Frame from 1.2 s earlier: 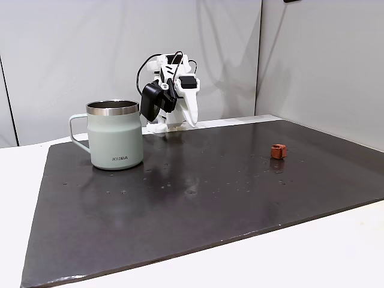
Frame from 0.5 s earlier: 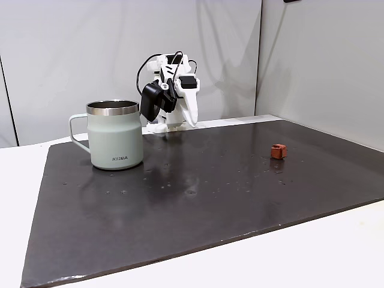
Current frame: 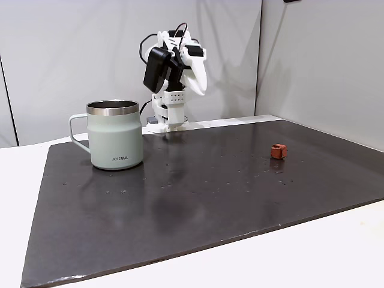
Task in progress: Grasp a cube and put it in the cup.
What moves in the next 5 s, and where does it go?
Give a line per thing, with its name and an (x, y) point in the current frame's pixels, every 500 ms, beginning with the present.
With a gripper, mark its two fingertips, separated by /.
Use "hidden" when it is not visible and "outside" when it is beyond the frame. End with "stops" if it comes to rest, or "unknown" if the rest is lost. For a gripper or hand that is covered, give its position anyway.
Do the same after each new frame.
small red cube: (278, 151) (278, 151) (278, 151) (278, 151) (278, 151) (278, 151) (278, 151) (278, 151) (278, 151) (275, 150) (273, 139)
white robot gripper: (205, 93)/(202, 95) (230, 90)/(227, 91) (254, 104)/(251, 105) (267, 119)/(264, 119) (275, 132)/(271, 132) (281, 138)/(272, 137) (288, 143)/(270, 140) (288, 150)/(268, 145) (284, 157)/(266, 151) (280, 158)/(265, 152) (278, 146)/(266, 142)

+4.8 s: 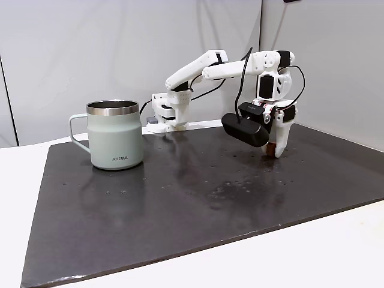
small red cube: (272, 149) (274, 123) (277, 97) (267, 74) (230, 57) (177, 49) (125, 49) (106, 69) hidden hidden hidden
white robot gripper: (277, 157)/(265, 152) (280, 129)/(267, 127) (283, 101)/(269, 102) (274, 76)/(261, 80) (233, 57)/(226, 65) (174, 49)/(175, 56) (119, 49)/(127, 52) (99, 72)/(109, 70) (105, 89)/(113, 85) (110, 92)/(118, 88) (115, 94)/(122, 91)

